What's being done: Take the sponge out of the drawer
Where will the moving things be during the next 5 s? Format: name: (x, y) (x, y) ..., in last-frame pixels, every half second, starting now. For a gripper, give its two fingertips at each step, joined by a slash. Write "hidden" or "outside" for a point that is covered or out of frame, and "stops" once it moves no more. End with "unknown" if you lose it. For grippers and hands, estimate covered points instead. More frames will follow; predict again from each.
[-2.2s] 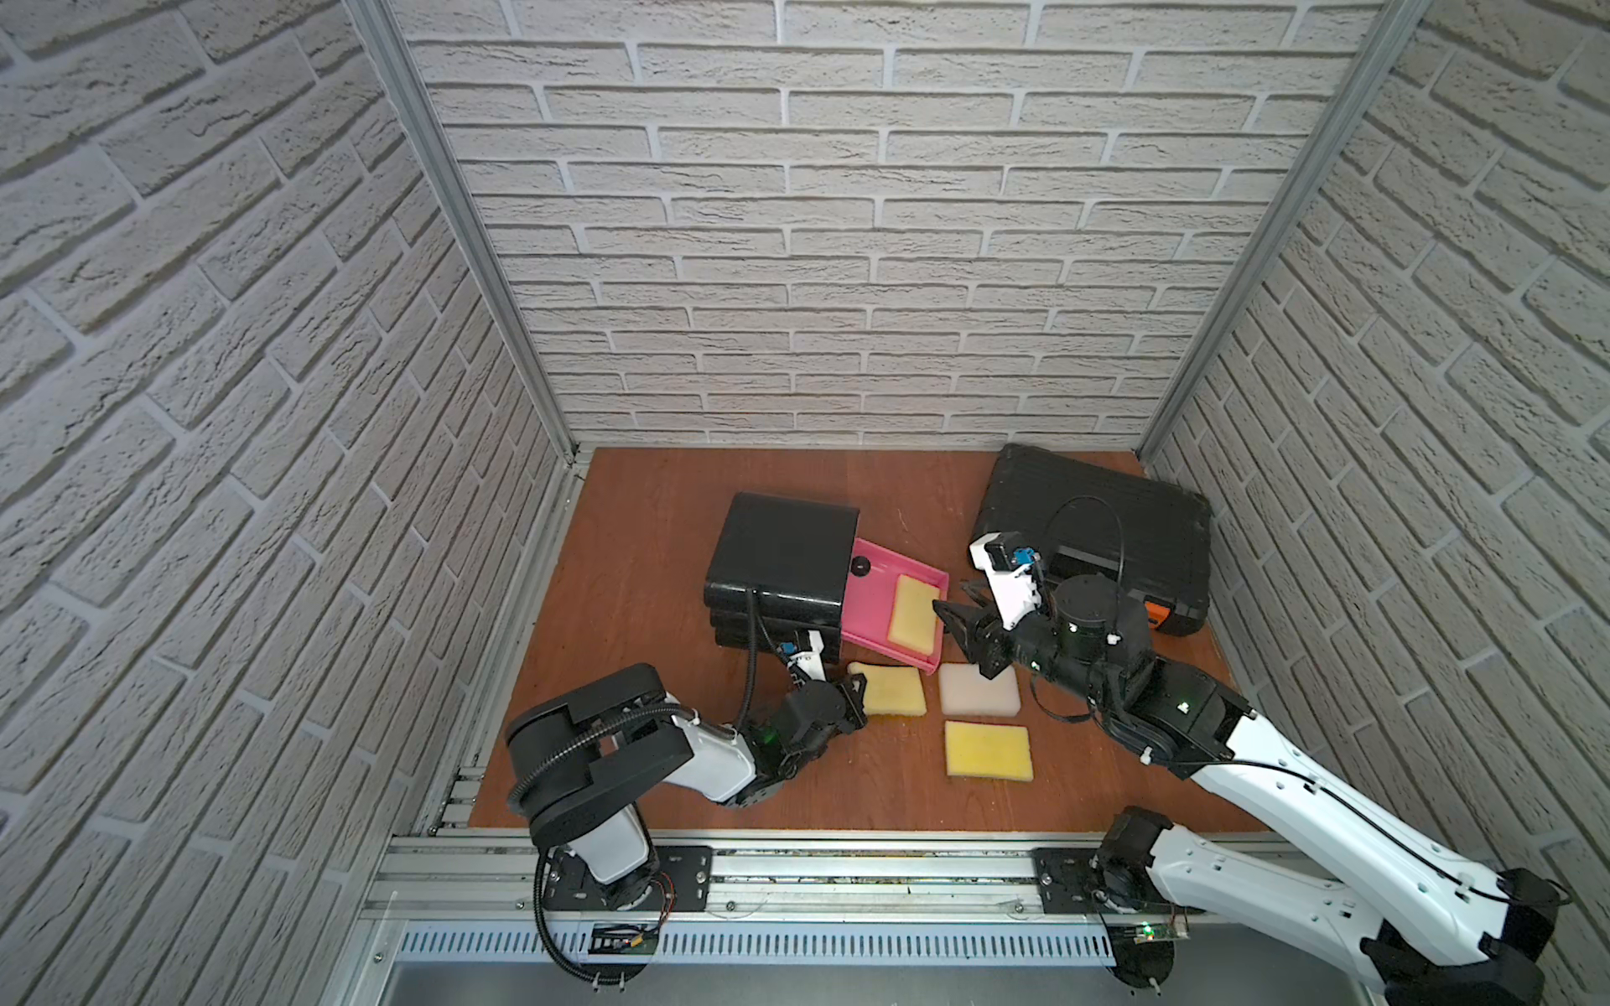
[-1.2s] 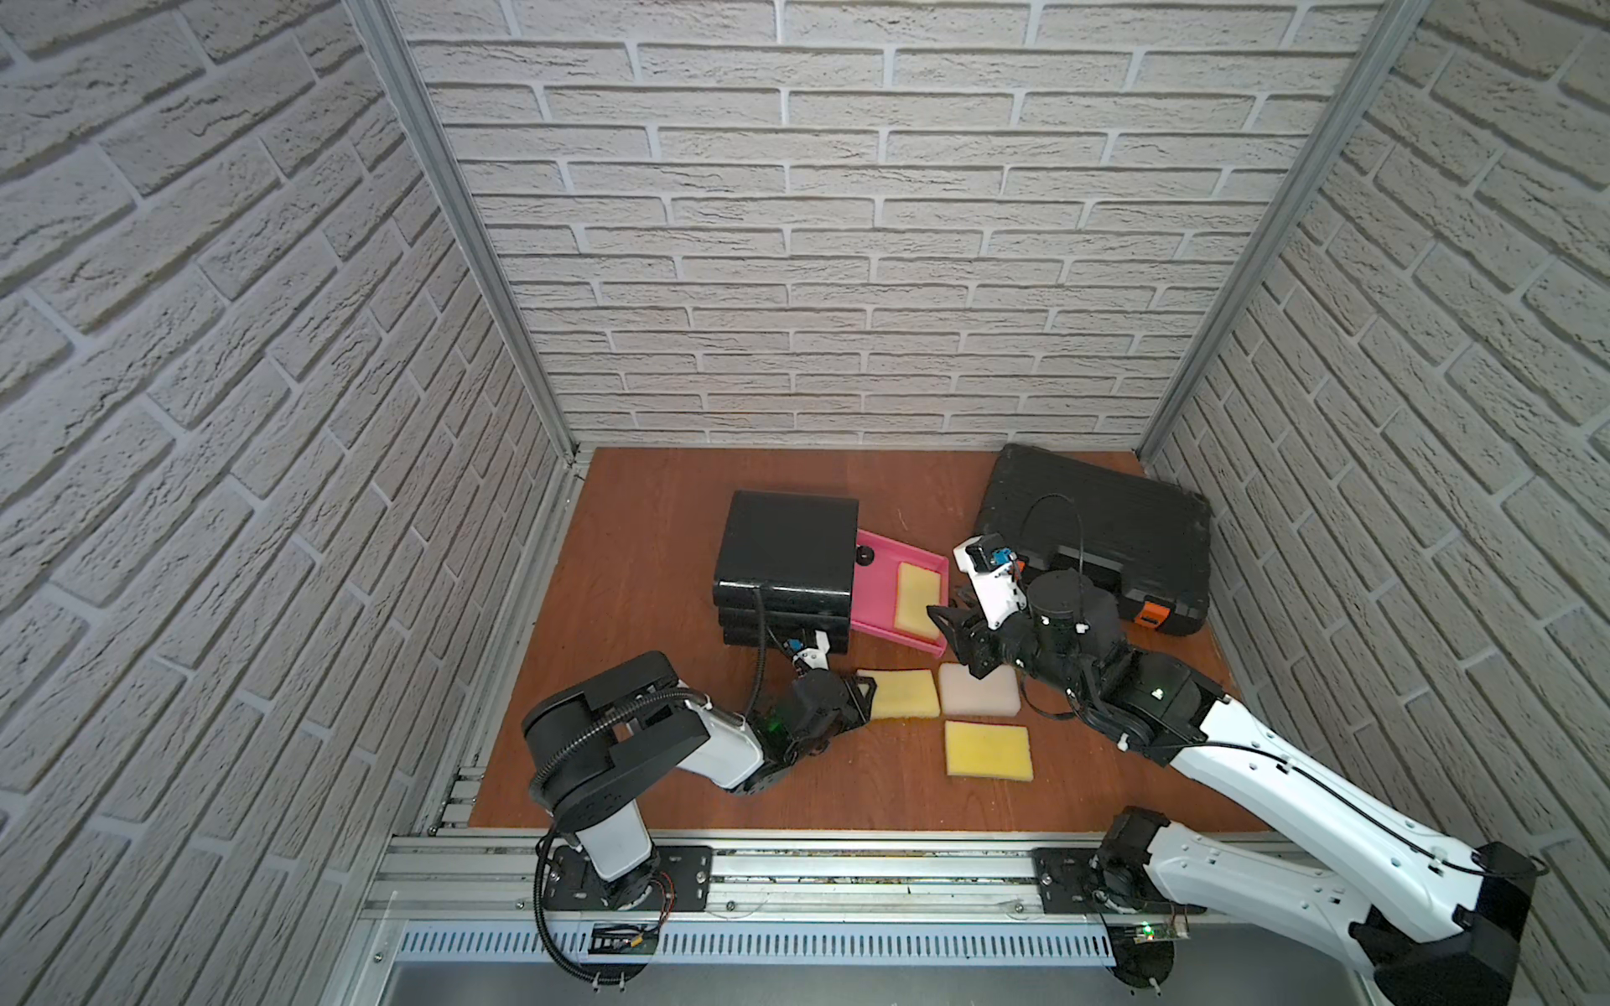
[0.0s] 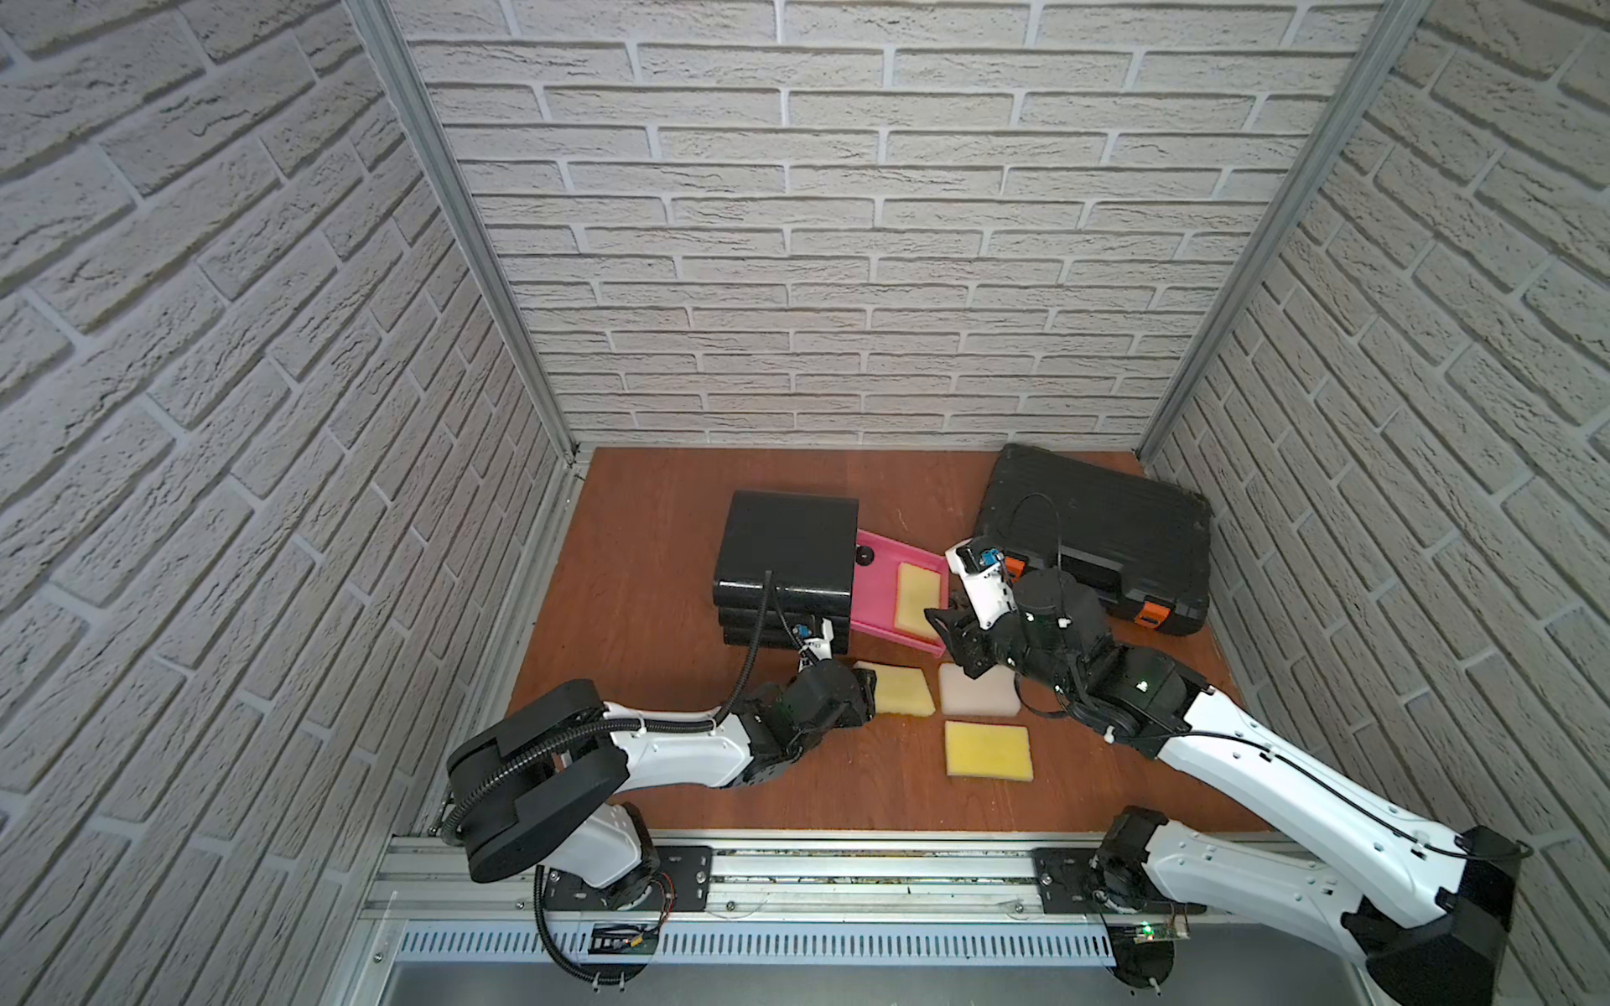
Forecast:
yellow sponge: (896, 689) (901, 689) (901, 689) (898, 687) (883, 679) (873, 684) (865, 684) (857, 691) (853, 698) (859, 704) (870, 714)
robot's left gripper: (836, 680)/(874, 676) (826, 679)/(883, 675) (824, 678)/(881, 675) (824, 678)/(881, 675) (825, 679)/(881, 677) (819, 684)/(875, 680) (804, 699)/(860, 693) (781, 706)/(837, 698) (768, 720)/(825, 712) (773, 710)/(832, 701) (781, 700)/(840, 693)
robot's right gripper: (926, 613)/(952, 596) (925, 614)/(950, 598) (931, 660)/(956, 648) (910, 715)/(933, 701) (888, 710)/(912, 696) (890, 690)/(916, 677) (873, 709)/(897, 696) (863, 686)/(889, 672) (848, 685)/(871, 667) (856, 695)/(880, 679) (873, 708)/(899, 698)

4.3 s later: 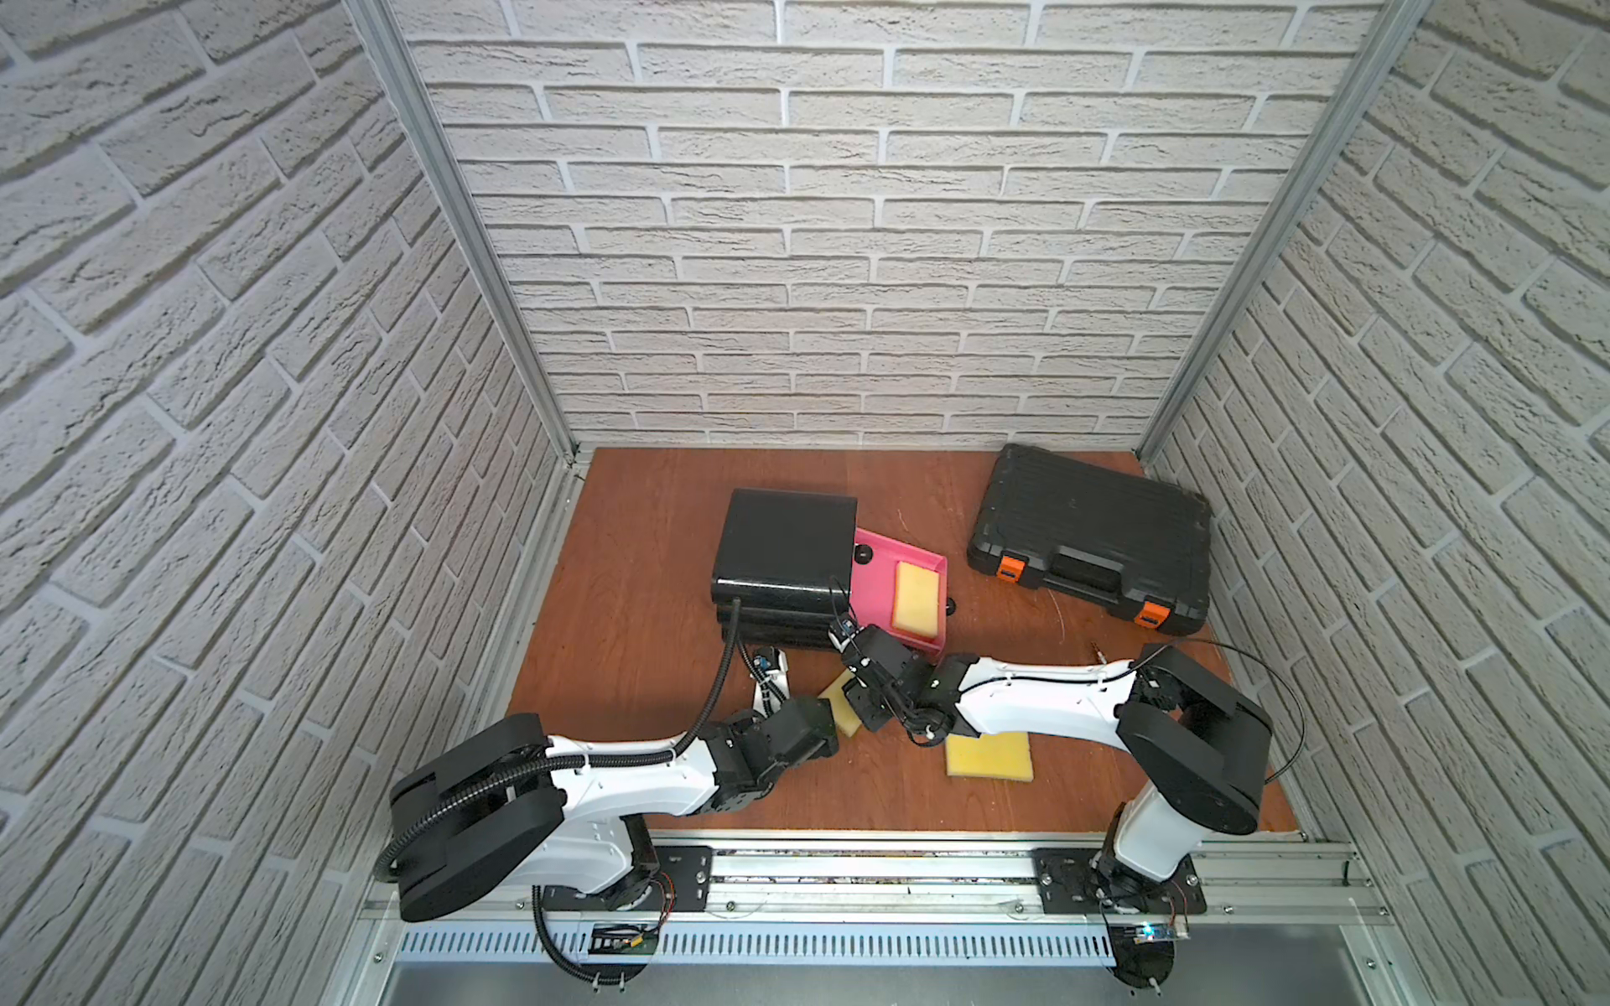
robot's left gripper: (769, 716)/(828, 707) (778, 702)/(837, 694) (780, 703)/(839, 699) (787, 707)/(847, 707) (791, 699)/(851, 699) (792, 693)/(852, 696) (785, 690)/(846, 695) (782, 686)/(842, 696) (786, 681)/(845, 693) (787, 673)/(846, 688) (791, 643)/(853, 654)
robot's right gripper: (850, 692)/(872, 673) (867, 704)/(892, 691) (876, 706)/(905, 699) (877, 691)/(907, 691) (887, 687)/(916, 690) (888, 686)/(918, 689) (876, 690)/(904, 694) (873, 693)/(902, 697) (874, 692)/(904, 697) (881, 700)/(918, 705) (909, 714)/(952, 711)

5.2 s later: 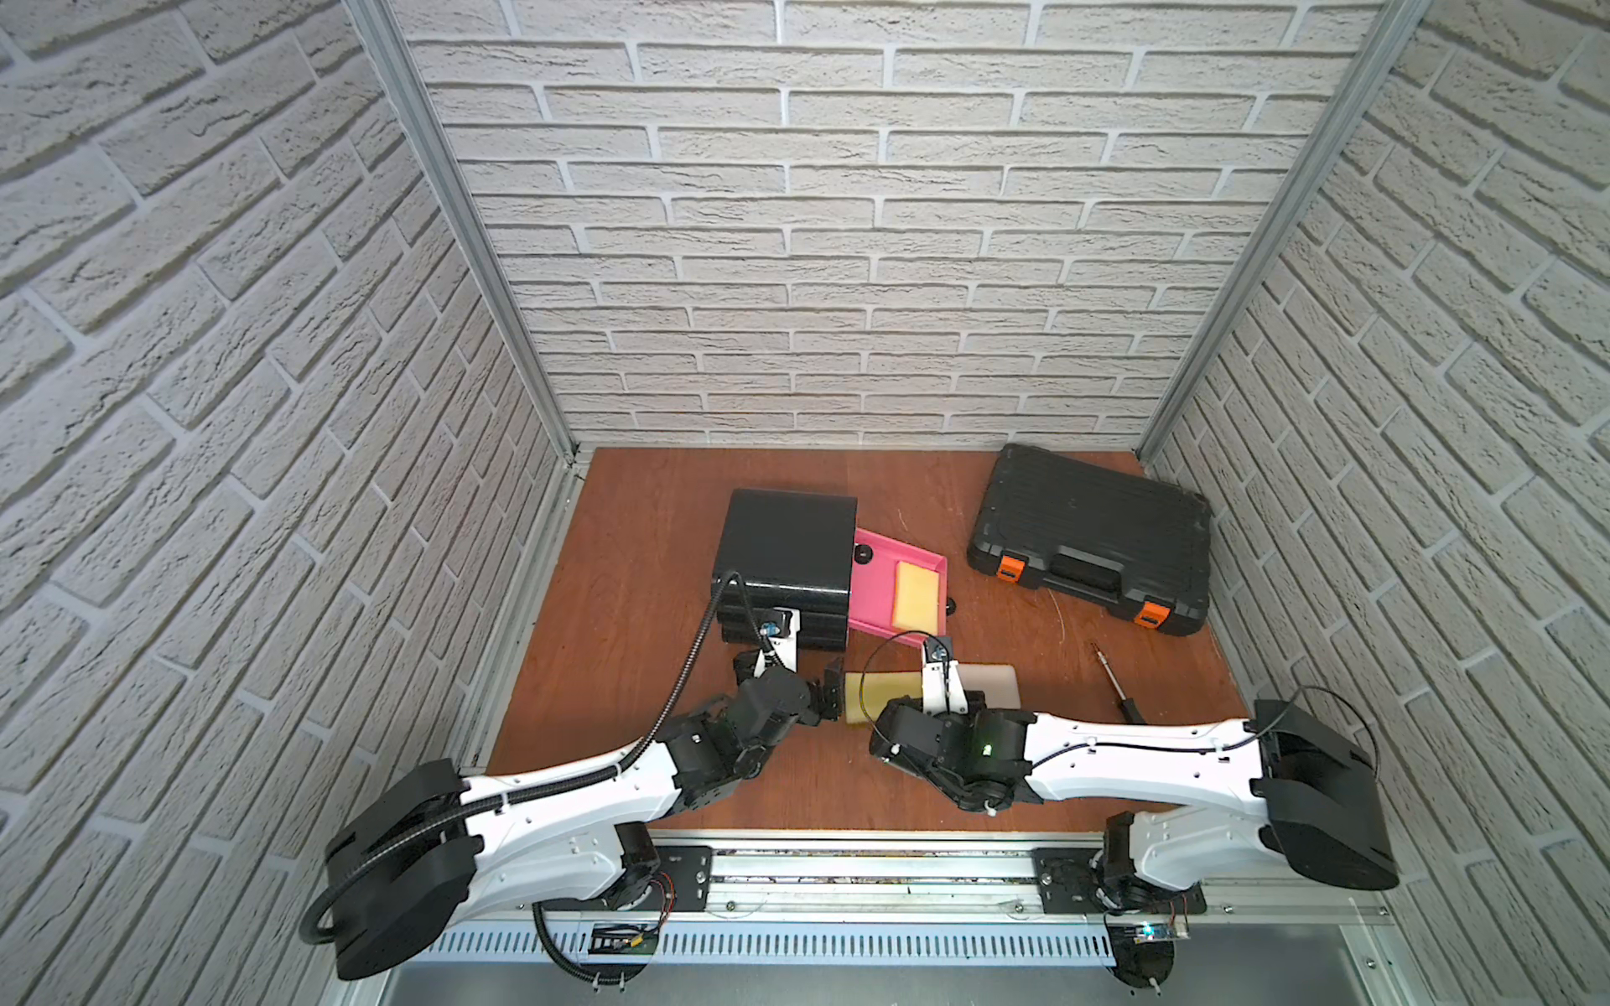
yellow sponge: (918, 599) (918, 599) hidden hidden hidden (922, 579) (903, 629) (871, 666) (867, 674) (865, 688) (863, 701)
robot's left gripper: (778, 648)/(841, 659) (757, 628)/(821, 640) (764, 626)/(826, 640) (755, 621)/(817, 634) (753, 624)/(815, 636) (768, 600)/(826, 609) (823, 614)/(864, 613) (833, 646)/(866, 637) (850, 648)/(863, 642) (855, 643)/(856, 642) (836, 679)/(838, 679)
robot's right gripper: (907, 700)/(954, 695) (922, 615)/(971, 612) (882, 617)/(916, 611) (885, 607)/(912, 604) (898, 605)/(900, 605) (935, 601)/(937, 601) (912, 664)/(913, 663) (890, 693)/(890, 691) (889, 695)/(889, 694) (889, 693)/(895, 676) (927, 619)/(972, 589)

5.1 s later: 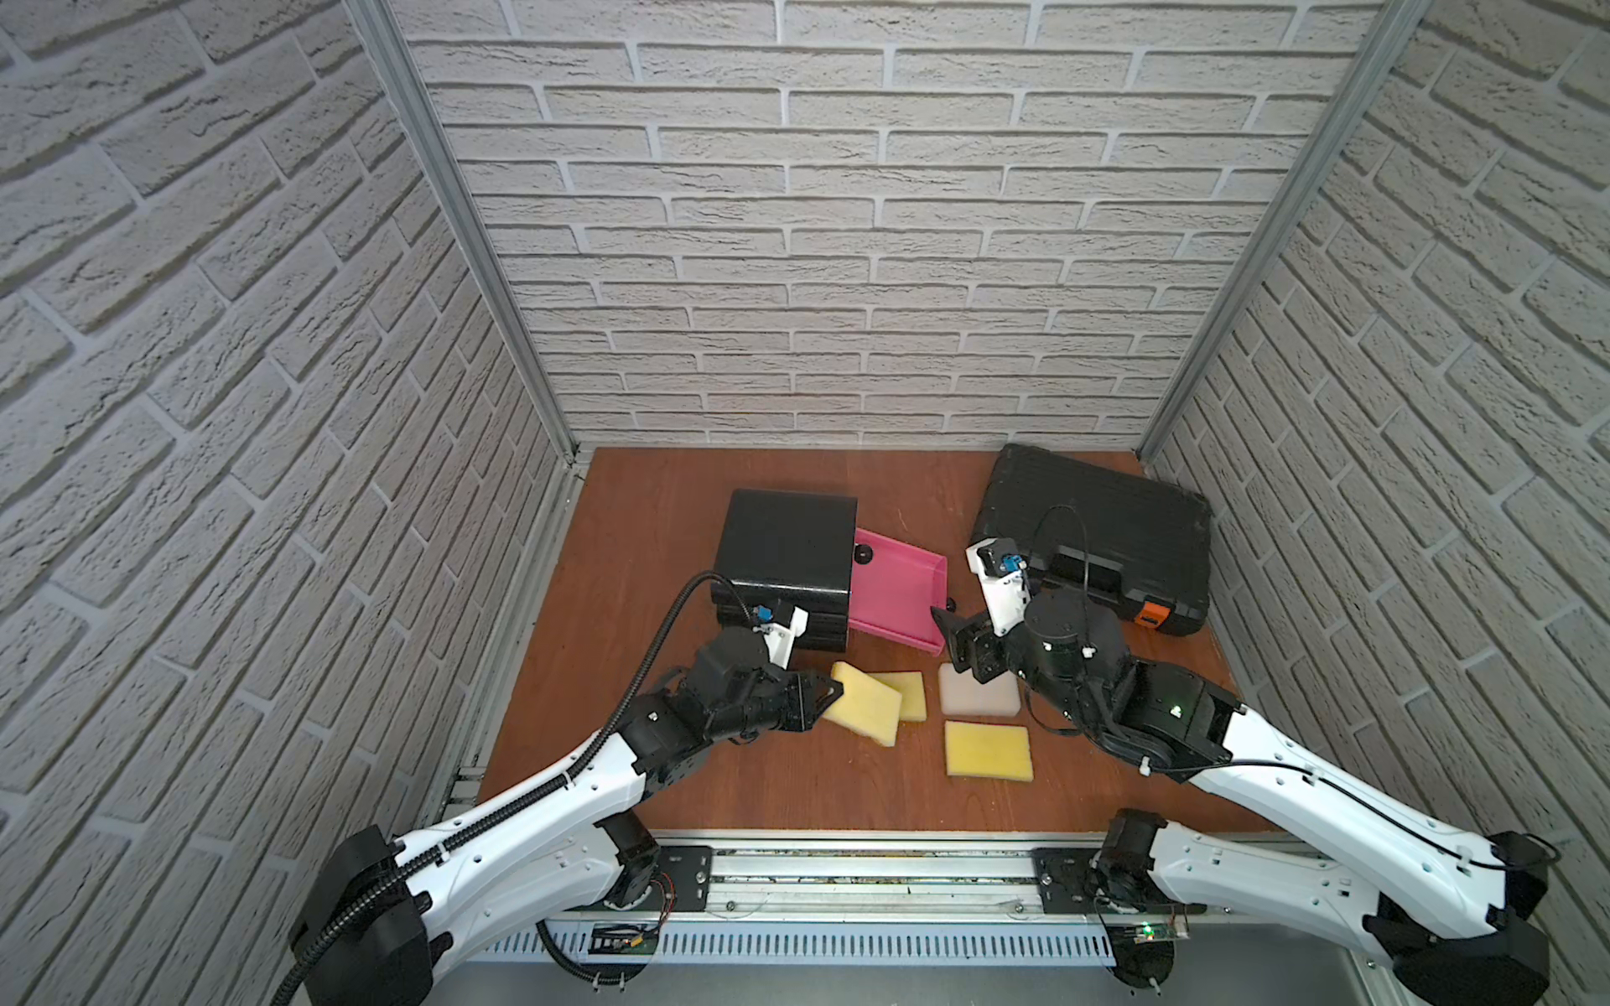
yellow sponge: (863, 704) (868, 721) (867, 722) (861, 725) (863, 754) (854, 752) (858, 751) (876, 758) (892, 760) stops
robot's left gripper: (838, 688)/(840, 688) (838, 713)/(840, 713) (850, 724)/(852, 724) (826, 706)/(827, 706) (847, 750)/(849, 750) (830, 739)/(832, 738) (828, 733)/(830, 733) (852, 749)/(854, 749) (858, 754)/(860, 753) (856, 761)/(870, 757) (844, 758)/(875, 752)
robot's right gripper: (934, 609)/(984, 584) (942, 600)/(996, 586) (948, 610)/(1001, 597) (941, 627)/(983, 615) (943, 642)/(985, 631) (943, 643)/(984, 632) (944, 643)/(987, 631) (947, 645)/(989, 633) stops

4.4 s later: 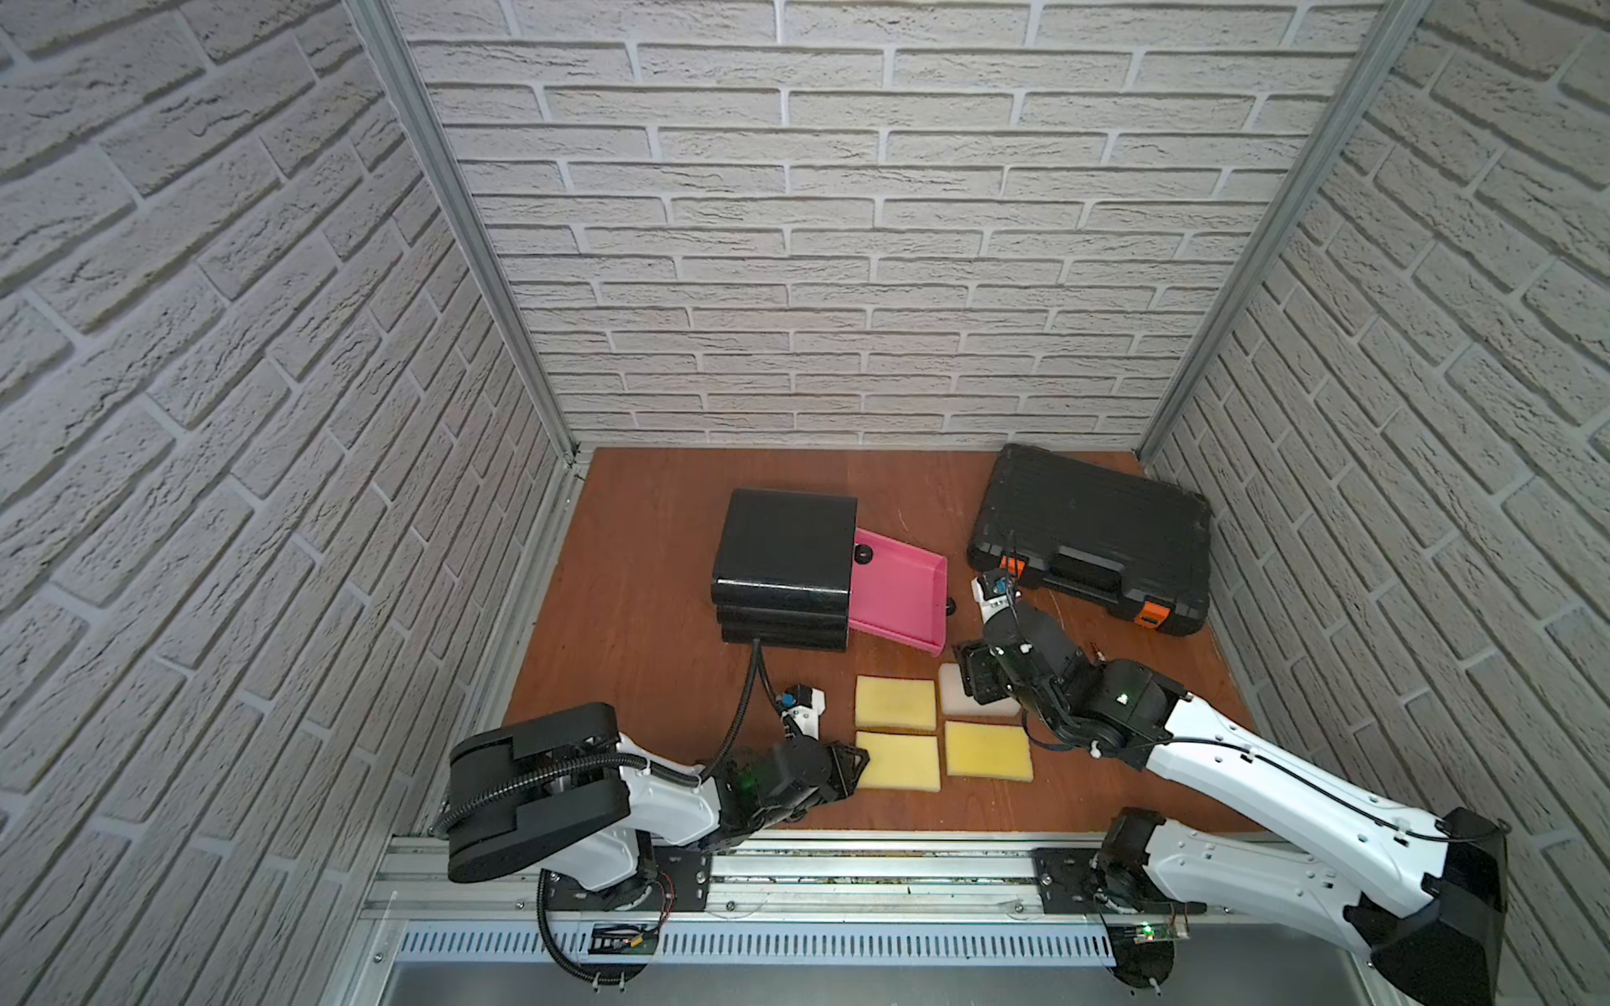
pink drawer: (898, 591) (898, 591) (898, 591) (897, 590) (897, 589) (896, 588) (886, 583) (877, 577) (848, 577) (823, 593) (818, 596)
robot's left gripper: (858, 759)/(867, 757) (848, 759)/(873, 754) (833, 713)/(889, 716) (736, 607)/(800, 603) (721, 576)/(777, 568) (731, 564)/(785, 561) (697, 572)/(756, 564) (710, 568)/(762, 556) (713, 563)/(764, 551) (728, 551)/(774, 537) (730, 547)/(775, 532)
robot's right gripper: (956, 646)/(999, 635) (958, 648)/(1000, 636) (955, 650)/(1005, 637) (939, 631)/(981, 625) (931, 631)/(960, 631) (930, 635)/(942, 636) (935, 614)/(938, 614) (929, 606)/(931, 606) (890, 602)/(893, 601) (859, 604)/(869, 602) (866, 599)/(892, 592)

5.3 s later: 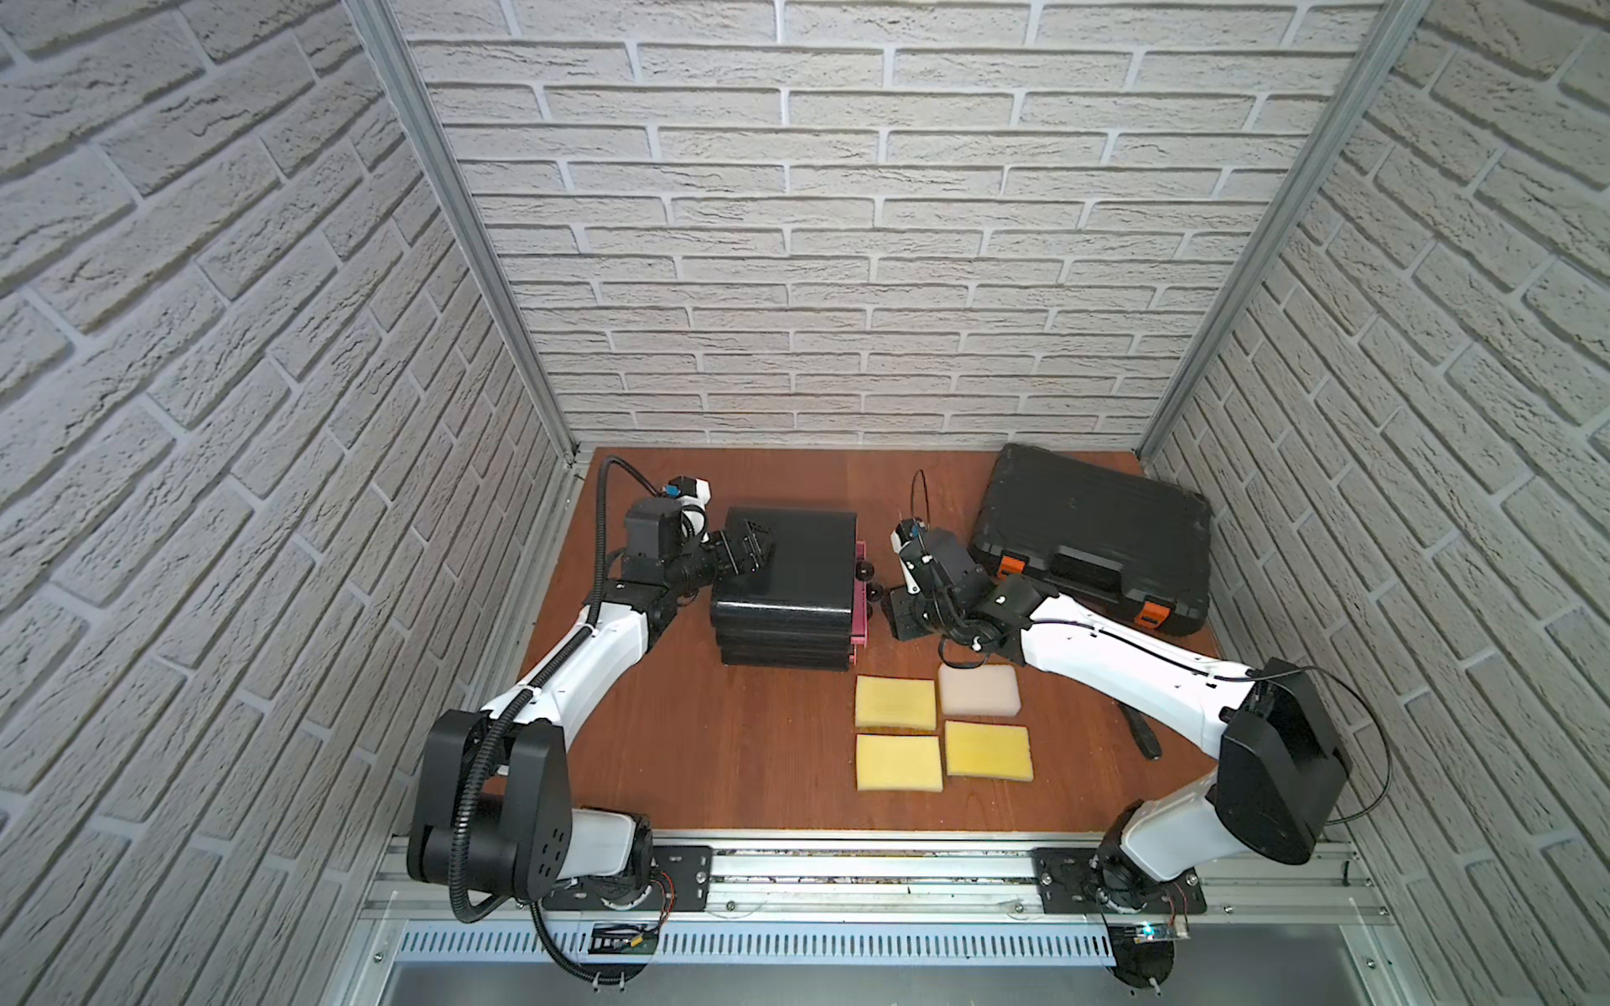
robot's left gripper: (729, 549)/(774, 534) (729, 551)/(772, 534) (729, 545)/(771, 527) (726, 544)/(768, 525) (724, 543)/(766, 523) (718, 555)/(762, 535) (713, 550)/(766, 537) (774, 548)/(829, 550) (785, 538)/(838, 540) stops
robot's right gripper: (883, 606)/(912, 598) (853, 627)/(879, 619) (846, 619)/(872, 612) (848, 595)/(873, 587) (848, 591)/(873, 583) (848, 591)/(873, 582) (874, 604)/(897, 597) (869, 603)/(883, 606) (857, 600)/(869, 604) (849, 601)/(860, 607) (849, 601)/(855, 605)

